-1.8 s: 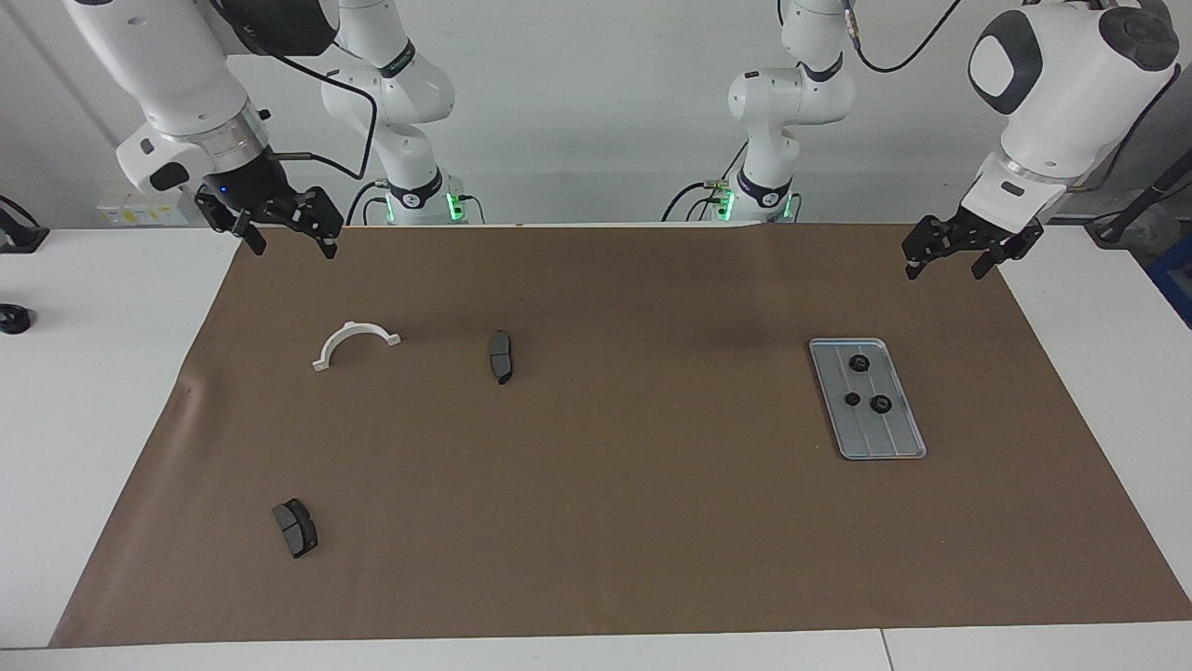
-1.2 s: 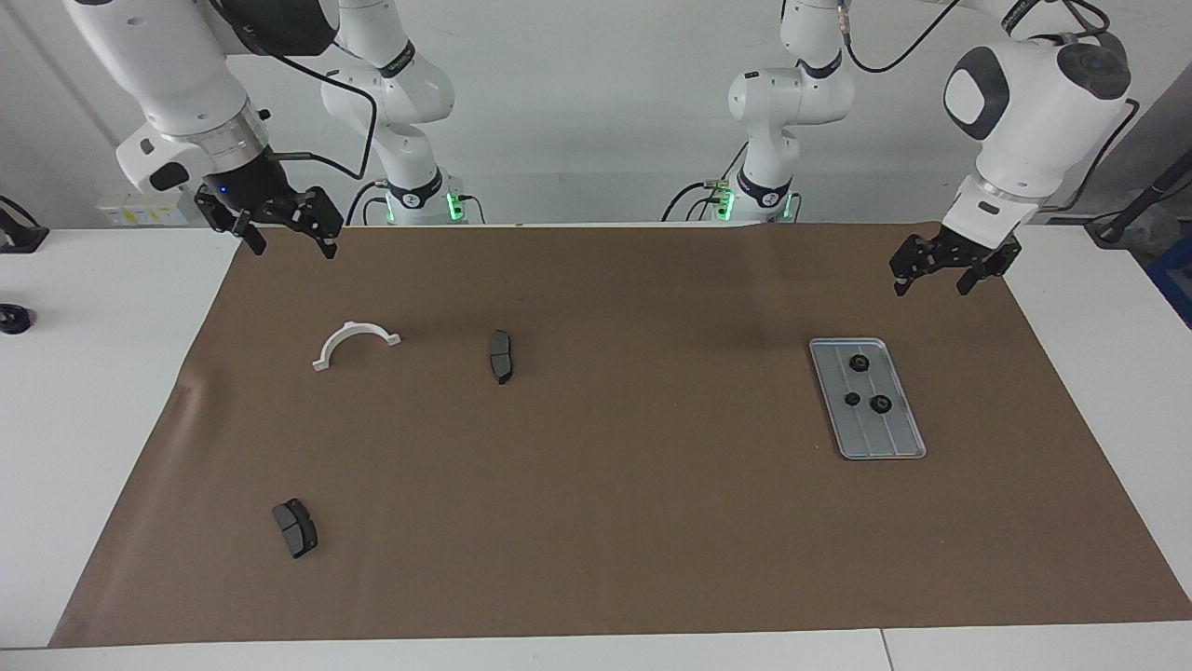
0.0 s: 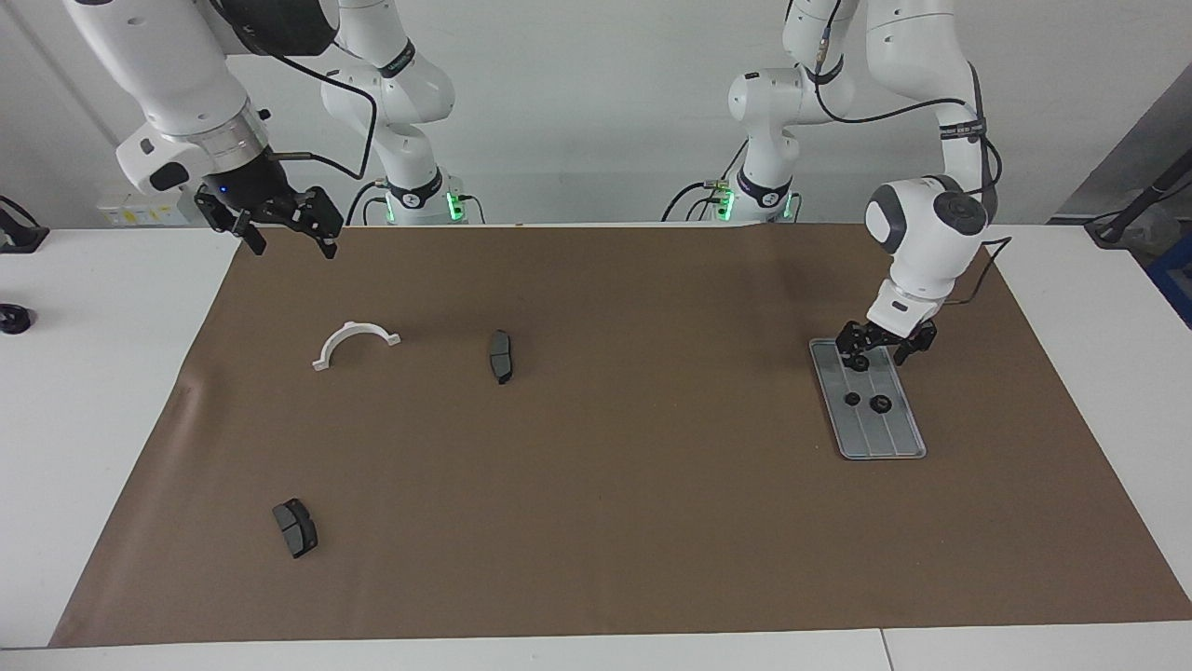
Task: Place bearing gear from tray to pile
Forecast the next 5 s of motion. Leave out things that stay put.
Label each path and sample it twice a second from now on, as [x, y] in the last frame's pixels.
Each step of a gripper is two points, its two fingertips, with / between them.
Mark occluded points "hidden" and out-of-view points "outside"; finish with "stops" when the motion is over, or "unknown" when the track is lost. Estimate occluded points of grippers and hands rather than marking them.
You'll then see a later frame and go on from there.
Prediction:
black bearing gear: [859, 362] [859, 362] [859, 361] [842, 366] [782, 378] [693, 407] [628, 426] [607, 436] stops
robot's left gripper: [846, 365]/[894, 363] [846, 369]/[891, 367] [856, 370]/[873, 369] [852, 372]/[870, 371] [759, 388]/[778, 388] [678, 416]/[697, 416] [606, 435]/[624, 436] [574, 428]/[617, 433] [642, 430]/[692, 426] [767, 419]/[816, 414] [835, 413]/[882, 409]
robot's right gripper: [264, 250]/[330, 254] [264, 250]/[330, 254] [264, 250]/[330, 254] [264, 250]/[330, 254] [264, 250]/[330, 254] [262, 250]/[327, 254] [258, 280]/[323, 284] [327, 360]/[390, 360] [453, 412]/[511, 413] [556, 430]/[610, 426] [576, 441]/[627, 435]

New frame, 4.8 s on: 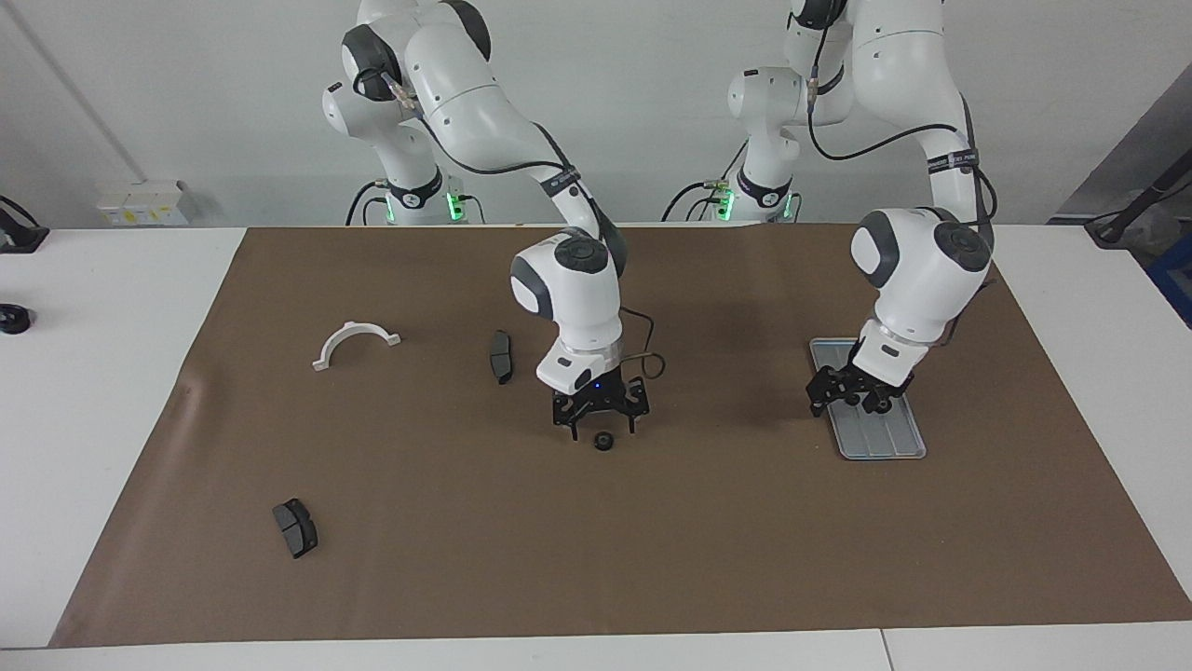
black bearing gear: [603, 440] [603, 440] [597, 440] [542, 437] [433, 416] [353, 422] [336, 433] stops
black bearing gear: [881, 403] [881, 403] [881, 403] [877, 403] [876, 403] [875, 403] [871, 398] [839, 383] [788, 390] [702, 412] [631, 430]
robot's left gripper: [821, 414]/[869, 410] [846, 410]/[890, 404] [858, 408]/[891, 401] [863, 408]/[884, 403] [870, 413]/[896, 408] [869, 410]/[889, 406] [867, 402]/[882, 399] [832, 383]/[848, 381] [779, 396]/[796, 395] [688, 415]/[707, 414] [618, 443]/[637, 442]
robot's right gripper: [577, 438]/[629, 432] [586, 445]/[617, 440] [591, 446]/[610, 443] [520, 440]/[541, 440] [343, 417]/[367, 415] [330, 423]/[351, 422] [315, 433]/[347, 432] [276, 415]/[337, 413] [282, 382]/[346, 383] [308, 374]/[368, 378] [314, 381]/[374, 385]

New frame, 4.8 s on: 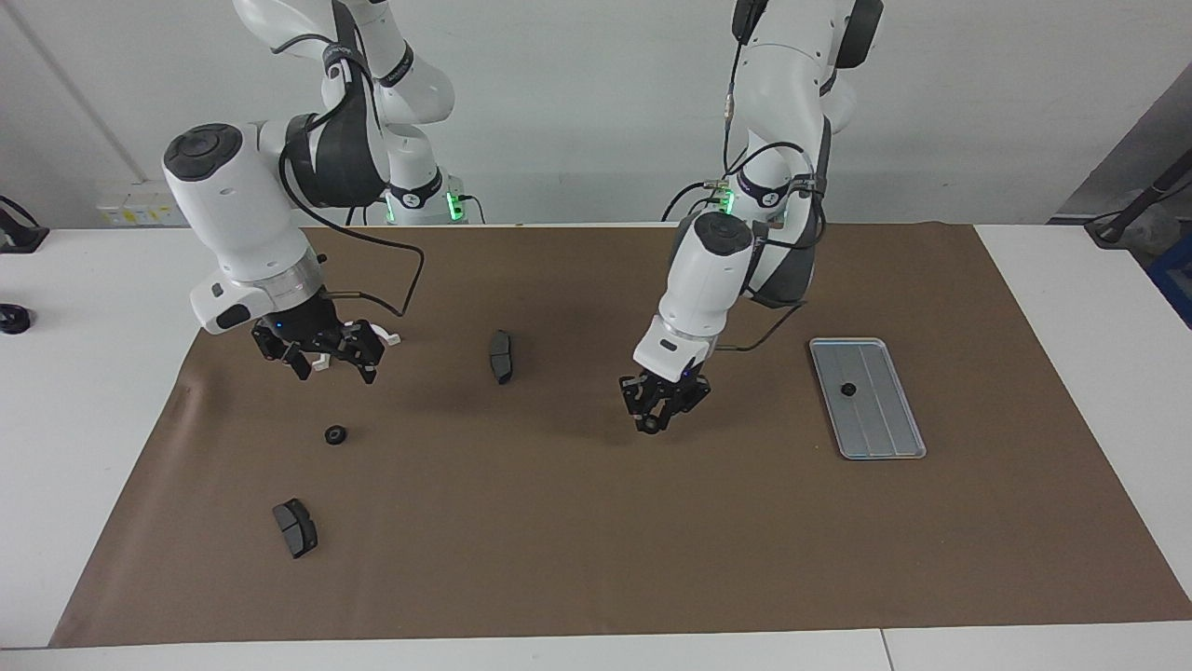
black bearing gear: [648, 423] [609, 438] [603, 450] [603, 451] [603, 451] [603, 451] [603, 451] [603, 451] [603, 451] [592, 457] [548, 458]
small black bearing gear: [847, 390] [847, 390] [847, 390] [847, 390] [847, 390] [847, 390] [847, 390] [847, 390] [850, 399] [825, 412] [798, 420]
robot's left gripper: [639, 428]/[658, 427] [599, 445]/[618, 445] [578, 441]/[618, 443] [622, 436]/[673, 432] [730, 411]/[779, 405] [810, 405]/[856, 398] [827, 396]/[864, 390] [832, 392]/[850, 389] [846, 399]/[857, 398] [818, 413]/[831, 413] [731, 431]/[745, 430]
robot's right gripper: [309, 375]/[369, 379] [337, 394]/[397, 395] [382, 416]/[440, 415] [446, 441]/[503, 436] [544, 445]/[598, 433] [568, 463]/[620, 451] [576, 461]/[622, 449] [584, 462]/[614, 454] [589, 460]/[617, 452] [584, 464]/[602, 460] [447, 436]/[470, 433]

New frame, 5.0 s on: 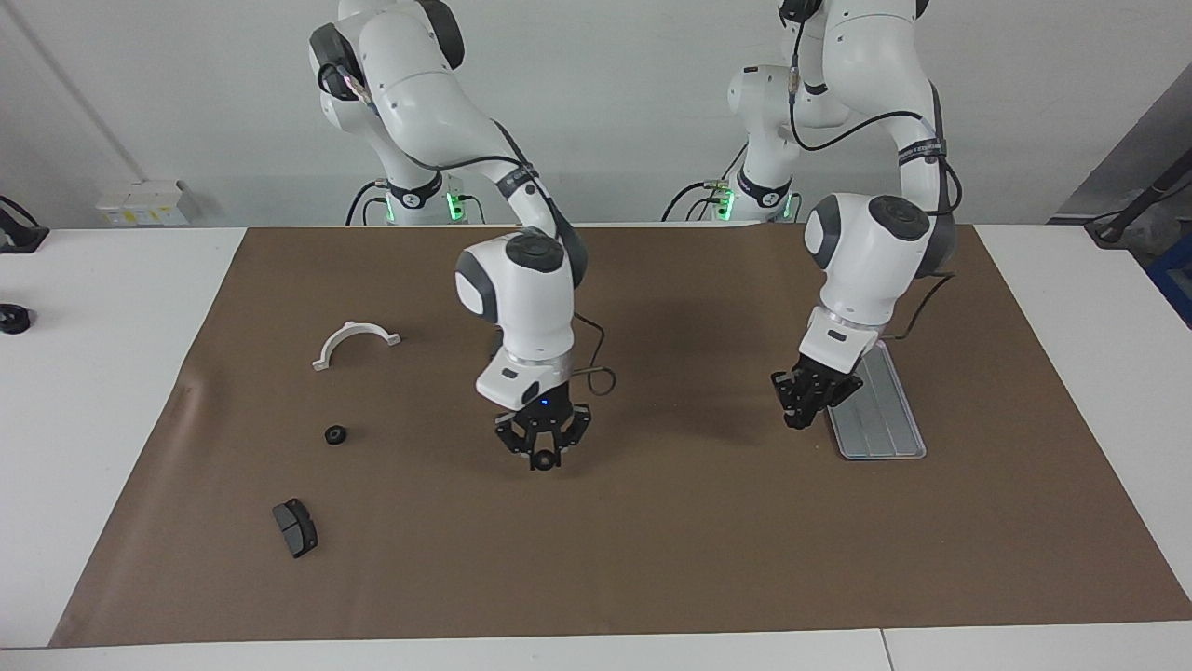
black bearing gear: [544, 458] [402, 406] [391, 407] stops
small black bearing gear: [795, 421] [628, 450] [606, 461] [589, 465] [580, 463] [577, 462] [577, 462] [577, 462] [577, 462] [553, 462] [456, 454]
robot's left gripper: [716, 432]/[729, 431] [621, 452]/[635, 451] [598, 461]/[611, 461] [567, 445]/[588, 447] [582, 435]/[634, 434] [716, 382]/[768, 381] [817, 339]/[869, 340] [900, 302]/[958, 300] [917, 272]/[975, 270] [904, 264]/[961, 262] [909, 264]/[966, 261]
robot's right gripper: [431, 431]/[454, 428] [394, 413]/[415, 409] [379, 413]/[402, 410] [344, 417]/[404, 411] [399, 425]/[459, 420] [530, 456]/[584, 442] [551, 467]/[592, 457] [560, 467]/[587, 460] [562, 465]/[586, 459] [564, 464]/[577, 461] [428, 454]/[444, 452]

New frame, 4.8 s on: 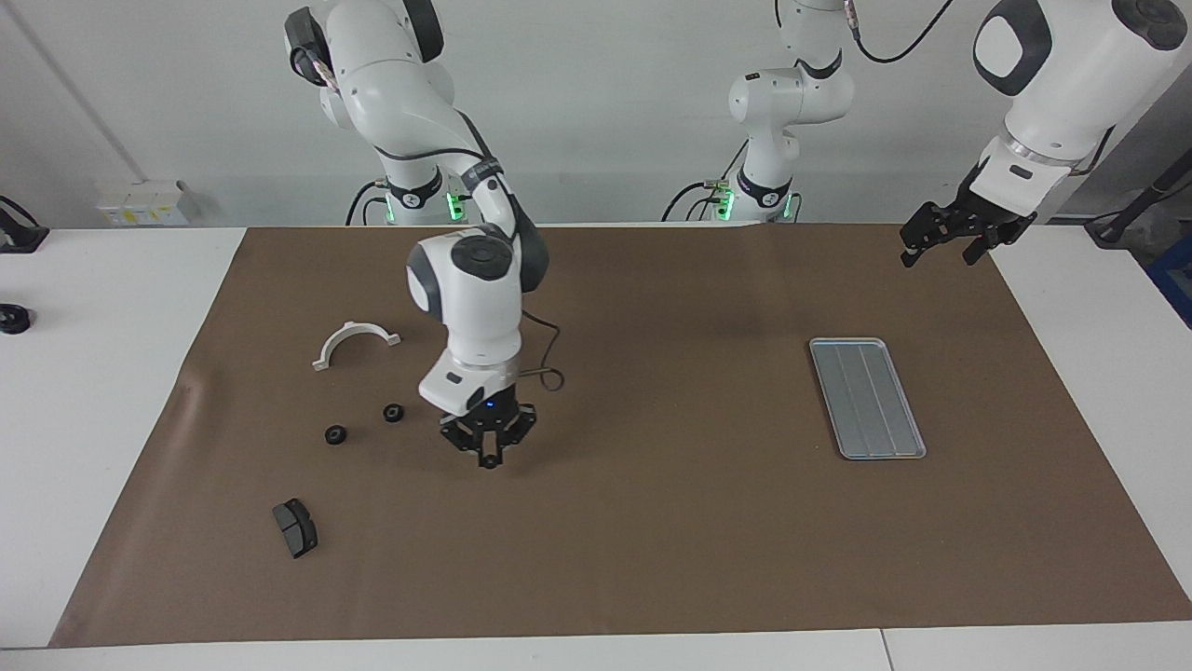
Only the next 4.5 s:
small black bearing gear: [490, 460] [385, 442] [371, 456] stops
robot's right gripper: [482, 462]/[497, 460] [380, 442]/[394, 440] [364, 458]/[379, 456] [360, 455]/[384, 453] [306, 438]/[367, 436] [293, 369]/[351, 378] [267, 281]/[330, 291] [254, 258]/[321, 266] [234, 257]/[299, 266] [232, 257]/[297, 265]

